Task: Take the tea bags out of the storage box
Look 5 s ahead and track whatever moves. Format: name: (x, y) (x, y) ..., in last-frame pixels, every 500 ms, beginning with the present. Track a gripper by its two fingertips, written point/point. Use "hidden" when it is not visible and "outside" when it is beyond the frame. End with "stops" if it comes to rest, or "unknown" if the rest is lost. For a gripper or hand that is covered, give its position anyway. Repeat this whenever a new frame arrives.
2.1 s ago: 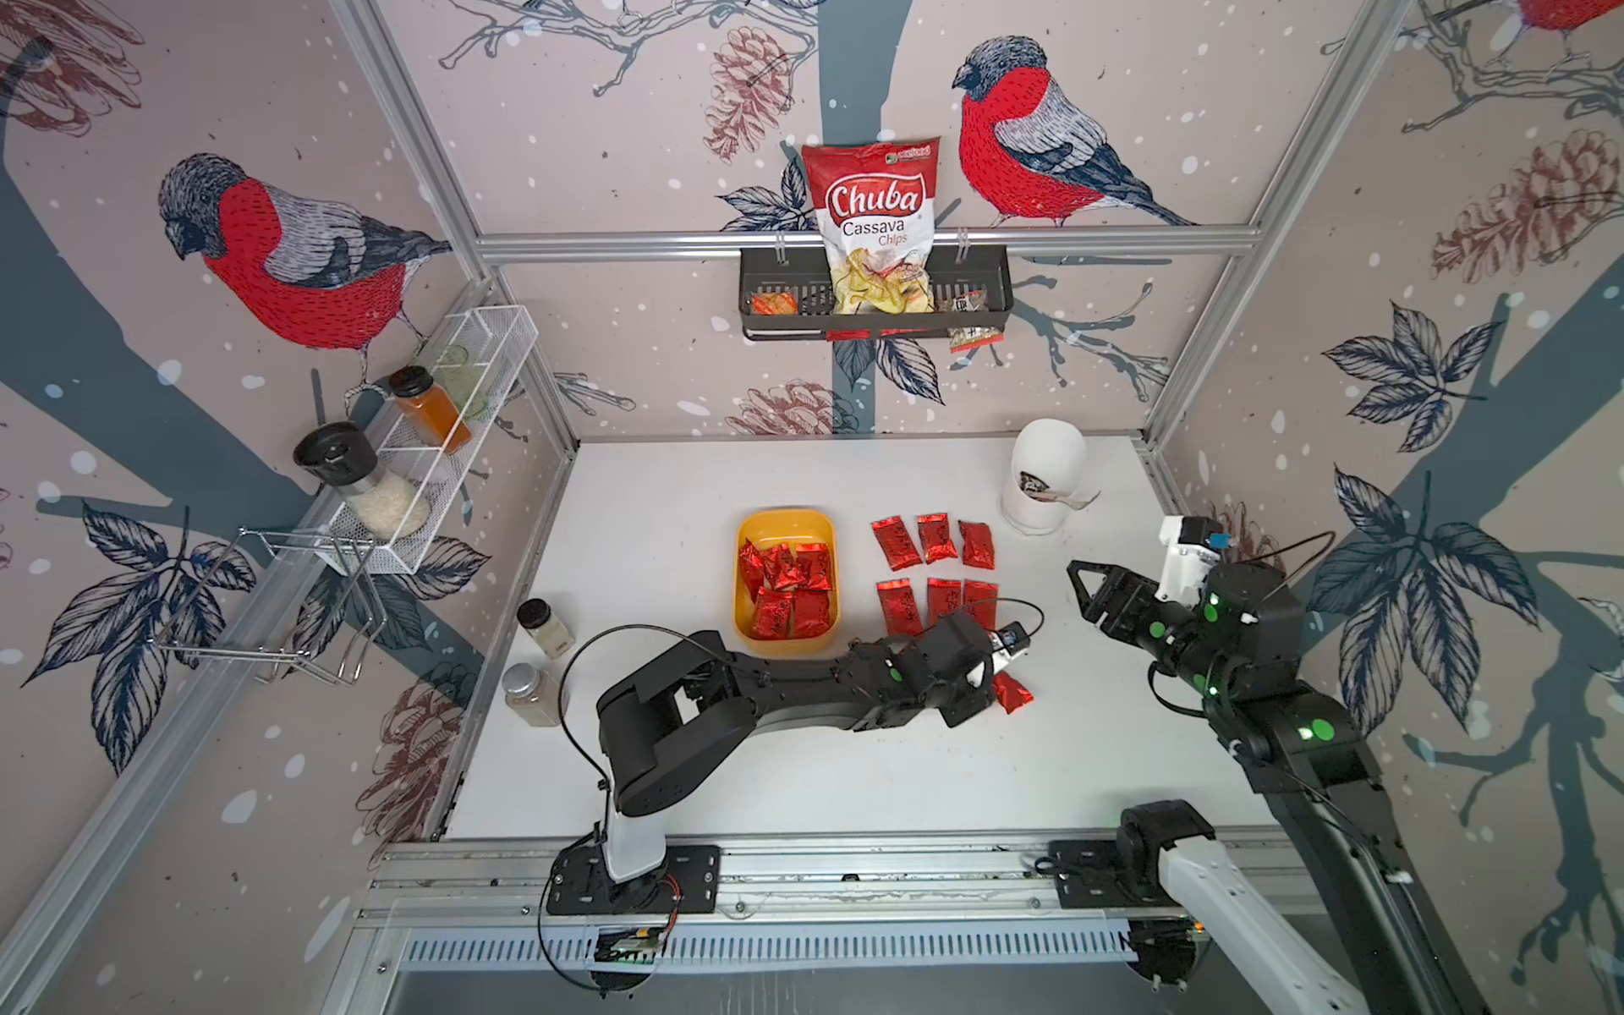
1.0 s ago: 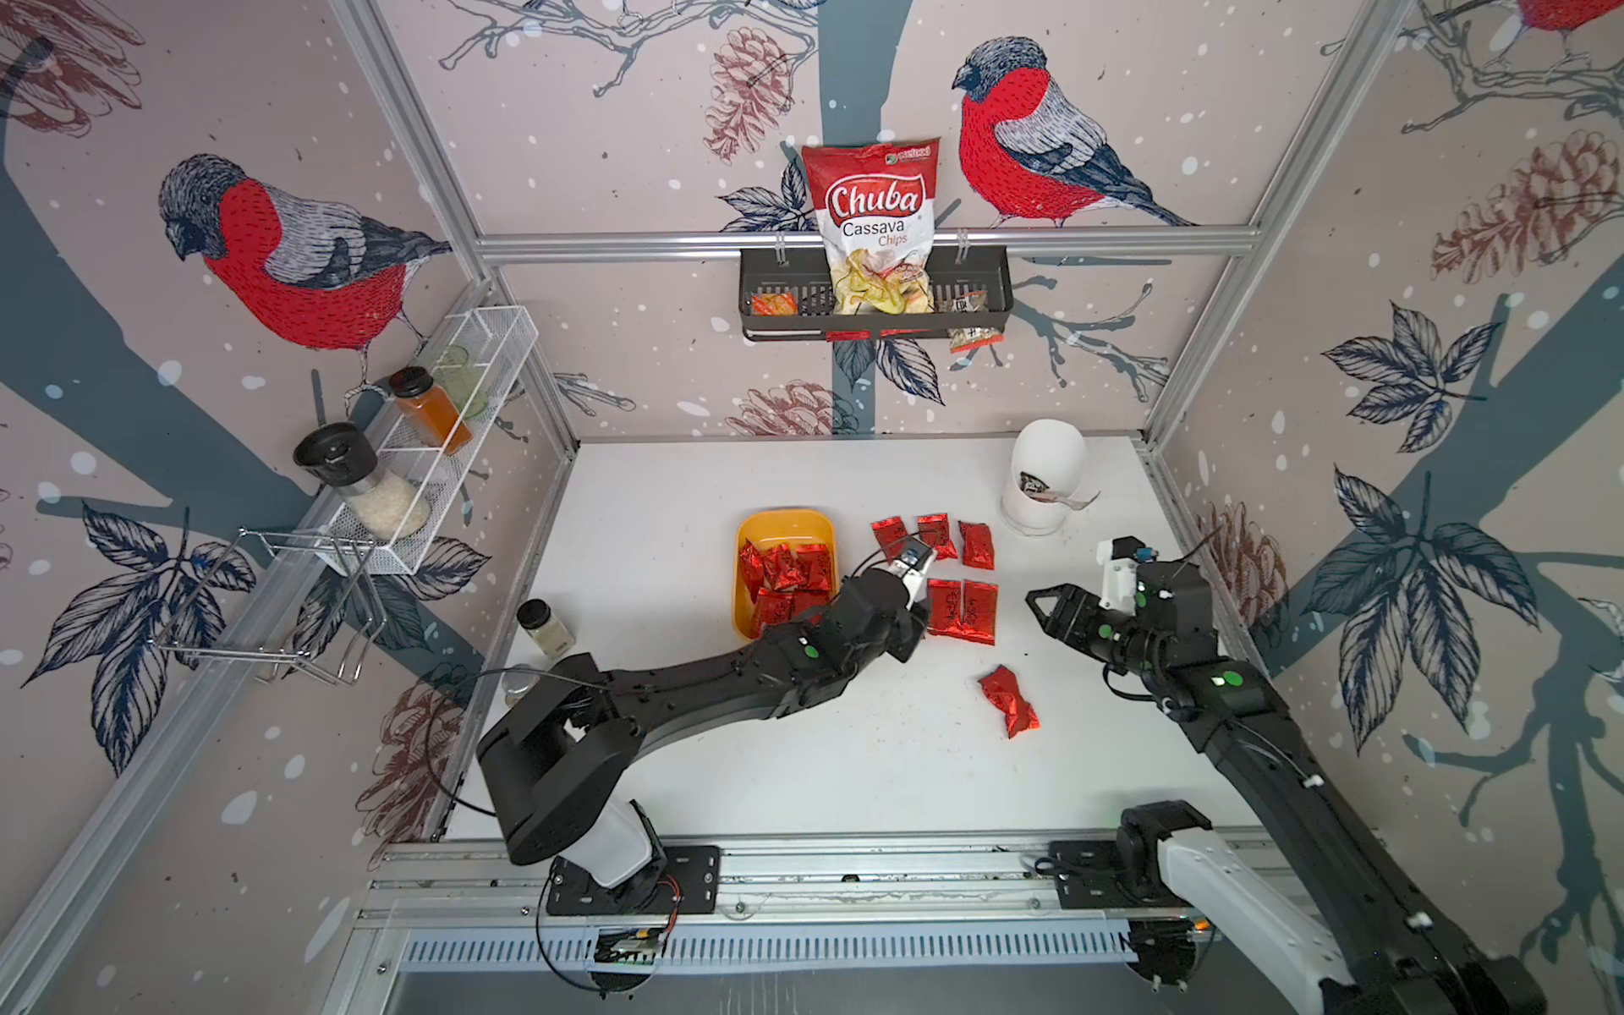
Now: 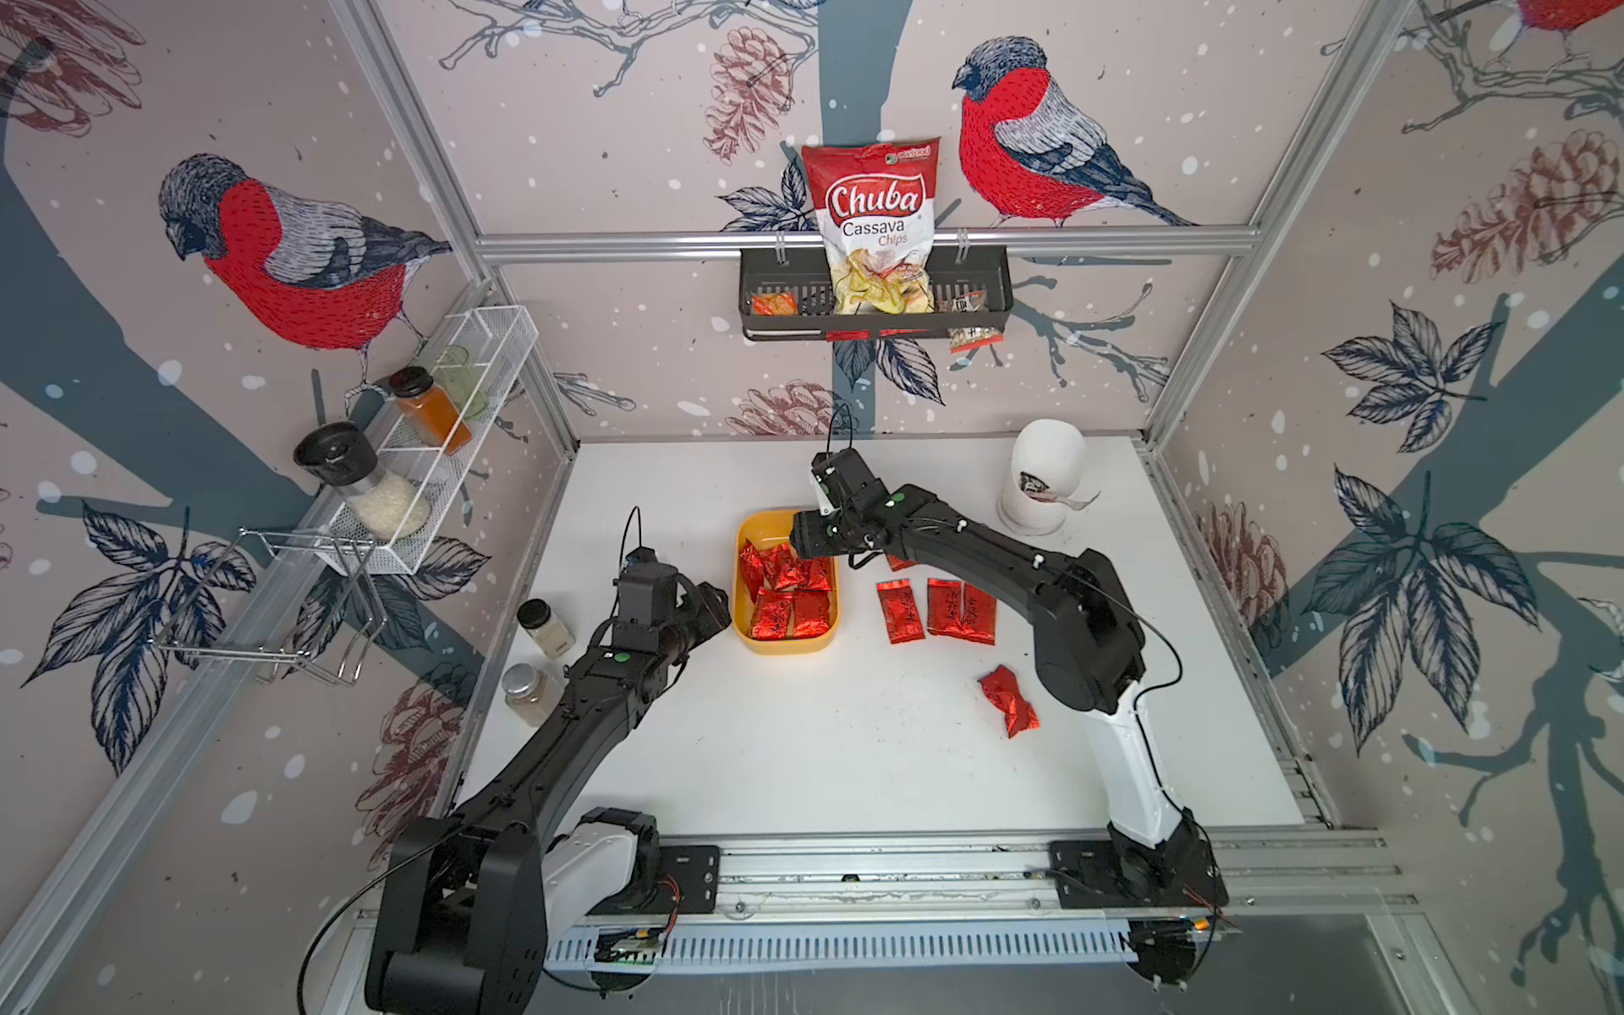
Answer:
red tea bag: (784, 568) (784, 568) (789, 568) (791, 553) (890, 627) (957, 690) stops
robot's left gripper: (695, 614)/(724, 596) (702, 614)/(730, 596) (704, 615)/(732, 597) (700, 600)/(728, 584) (739, 598)/(767, 587) (748, 607)/(776, 595) (747, 605)/(777, 592) (710, 584)/(746, 567) (700, 603)/(734, 584) (694, 610)/(727, 590) (693, 615)/(726, 595)
robot's right gripper: (789, 540)/(823, 535) (778, 559)/(805, 555) (781, 570)/(794, 568) (787, 552)/(797, 551) (890, 625)/(901, 624) (953, 696)/(965, 696) (944, 683)/(980, 688) (896, 611)/(930, 614) (779, 548)/(805, 547) (748, 562)/(773, 561) (745, 585)/(765, 584)

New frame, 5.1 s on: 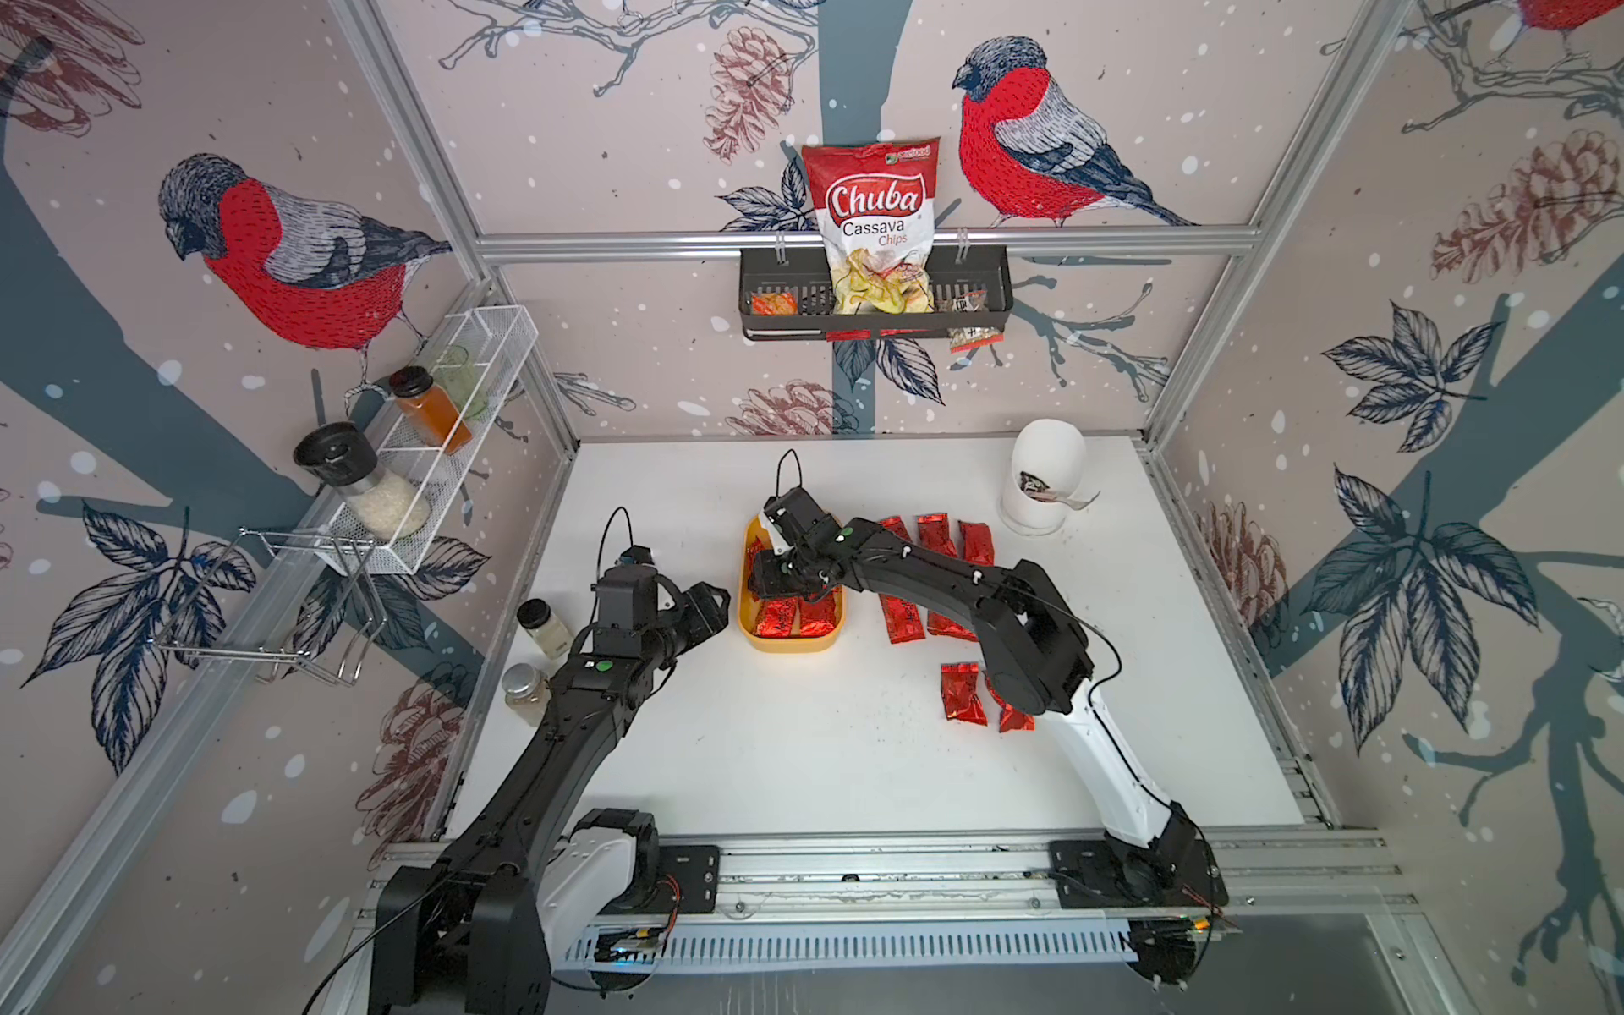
red tea bag: (756, 566) (761, 562) (773, 546) (805, 551) (870, 630) (905, 676) (900, 686) (893, 691) stops
robot's left gripper: (693, 615)/(726, 595) (693, 617)/(727, 597) (697, 618)/(729, 598) (711, 602)/(742, 587) (736, 613)/(768, 599) (733, 615)/(765, 601) (738, 593)/(772, 581) (754, 575)/(789, 567) stops
robot's right gripper: (746, 585)/(765, 584) (755, 577)/(770, 577) (776, 573)/(778, 573) (822, 589)/(823, 589) (899, 693)/(901, 694) (907, 715)/(909, 716) (898, 716)/(916, 726) (885, 671)/(910, 680) (857, 678)/(864, 679) (877, 679)/(881, 680) (883, 697)/(886, 698)

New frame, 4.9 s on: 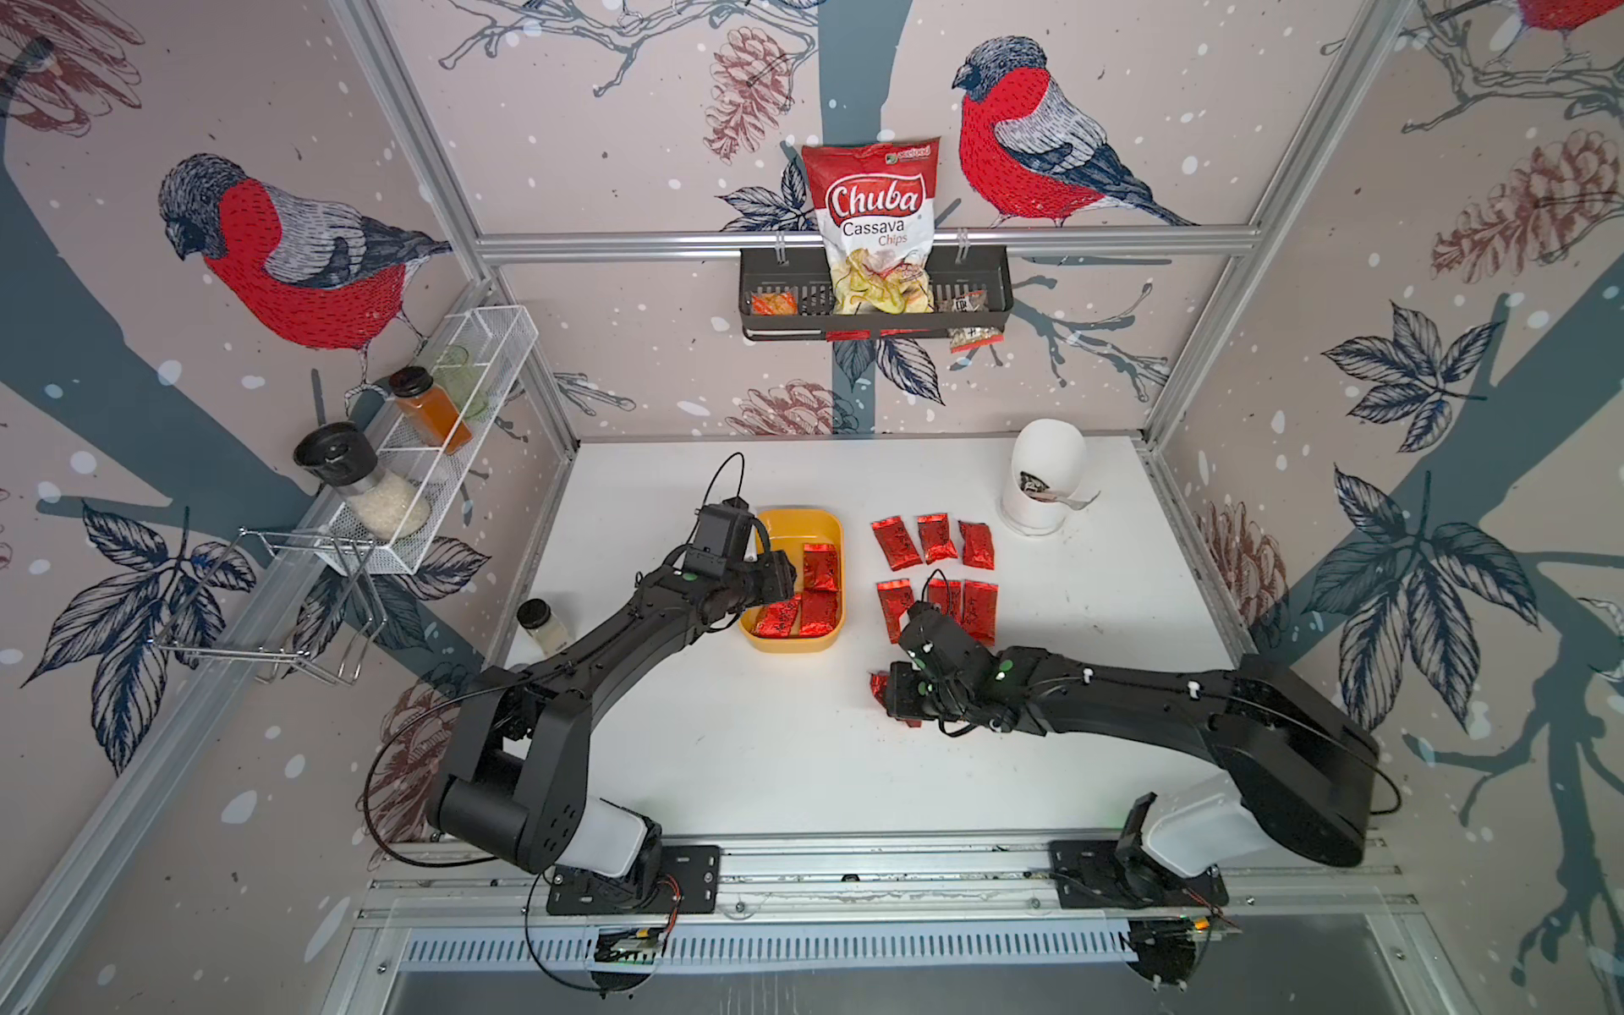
yellow storage box: (792, 579) (792, 579) (792, 579) (792, 579) (792, 579) (792, 579) (745, 577) stops
red tea bag: (820, 568) (820, 568) (820, 568) (817, 566) (808, 550) (799, 534) (772, 532) (813, 533) (847, 531) stops
red tea bag: (776, 612) (776, 612) (776, 612) (776, 612) (776, 612) (776, 612) (736, 610) stops
red tea bag: (815, 612) (815, 612) (815, 612) (815, 612) (815, 612) (815, 612) (774, 605) stops
robot's left gripper: (761, 581)/(794, 573) (773, 578)/(809, 570) (795, 560)/(828, 555) (807, 560)/(817, 558) (803, 551)/(804, 551) (794, 522)/(796, 521) (760, 523)/(762, 522) (799, 521)/(801, 521) (845, 521)/(847, 521) (837, 524)/(860, 520) (783, 528)/(814, 524)
robot's right gripper: (883, 694)/(887, 695) (865, 672)/(877, 673) (908, 619)/(925, 623) (910, 620)/(927, 623) (918, 612)/(935, 617) (874, 583)/(889, 587) (790, 567)/(805, 570) (851, 552)/(868, 557) (947, 551)/(967, 558) (965, 554)/(985, 562) (926, 566)/(949, 571)

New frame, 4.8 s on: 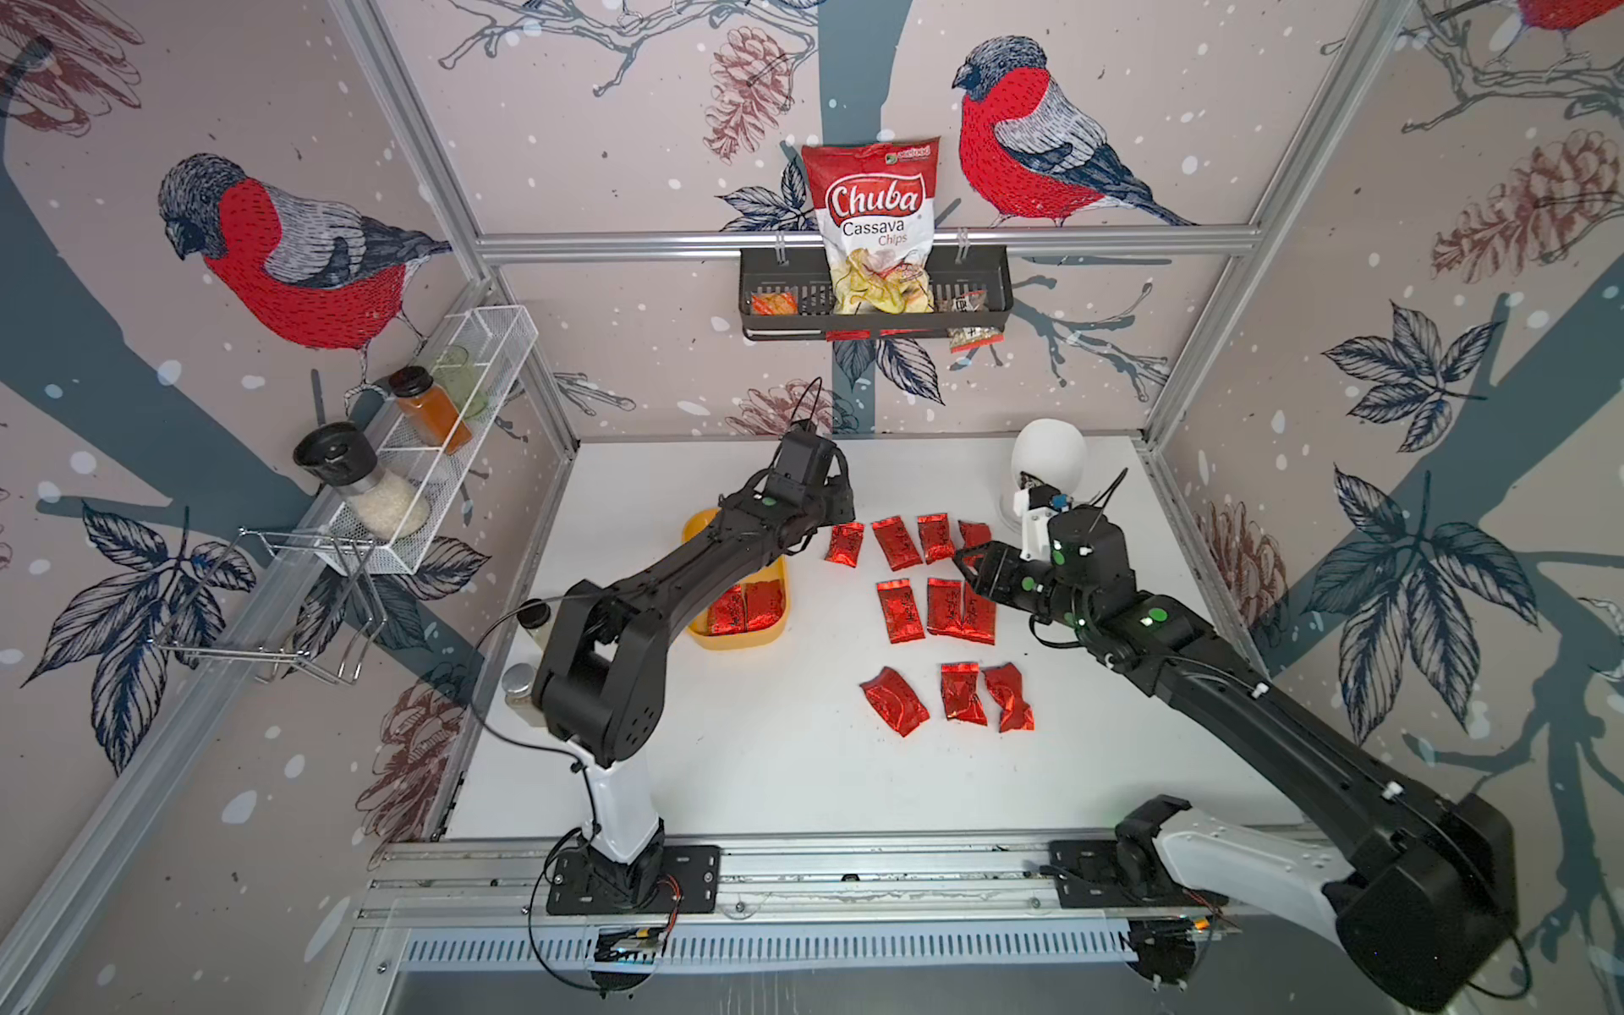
red tea bag: (726, 609) hidden (728, 614) (733, 594) (784, 591) (843, 609) stops
robot's left gripper: (822, 499)/(850, 495) (724, 600)/(758, 594) (704, 613)/(744, 607) (713, 580)/(734, 577) (801, 552)/(822, 552) (827, 596)/(857, 596) (784, 560)/(820, 556) (749, 597)/(775, 593) (765, 594)/(767, 594) (733, 601)/(775, 598) (745, 597)/(762, 595)
robot's right gripper: (955, 556)/(975, 563) (886, 577)/(910, 579) (888, 574)/(913, 577) (893, 569)/(918, 572) (926, 563)/(951, 567) (966, 567)/(991, 574) (956, 569)/(981, 576) (942, 565)/(966, 571) stops

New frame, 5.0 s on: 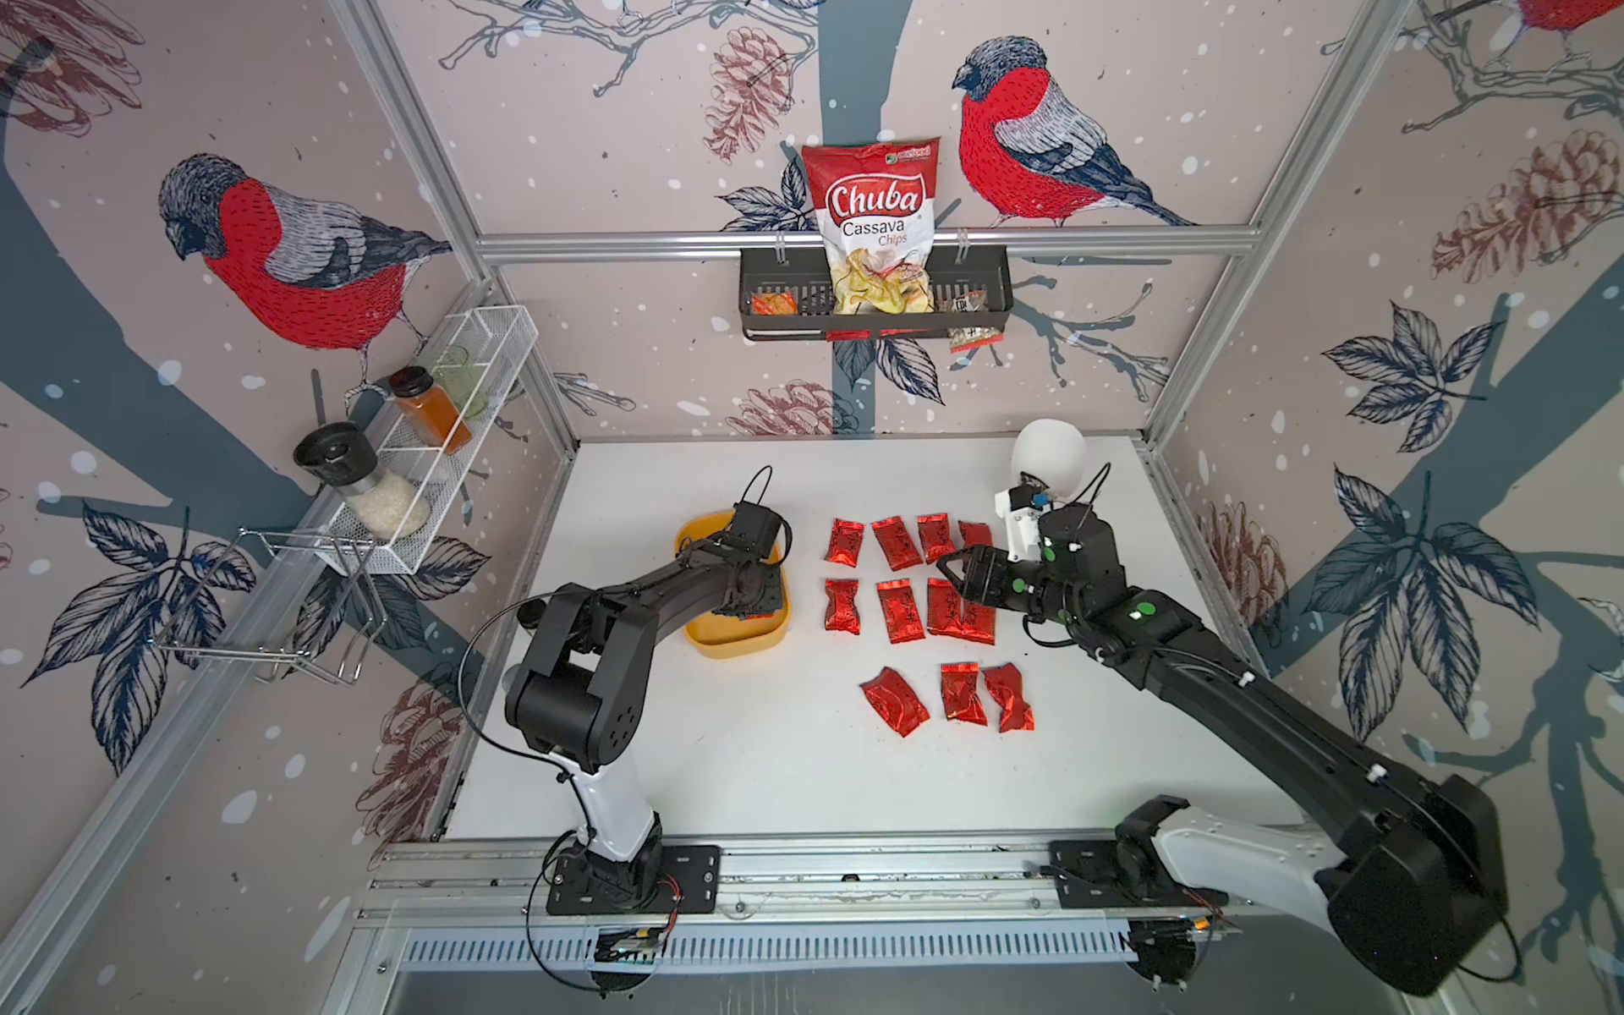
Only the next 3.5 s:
robot's left gripper: (745, 599)/(763, 597) (768, 592)/(786, 590) (805, 711)/(822, 708) (796, 652)/(841, 644) (702, 519)/(770, 515) (603, 607)/(664, 590) (610, 593)/(669, 578) (608, 583)/(669, 567)
robot's right gripper: (939, 561)/(963, 567) (944, 570)/(969, 574) (956, 590)/(980, 594) (975, 587)/(1014, 596) (1059, 533)/(1115, 555) (1123, 591)/(1186, 627) (1117, 583)/(1180, 614) (1102, 556)/(1166, 580)

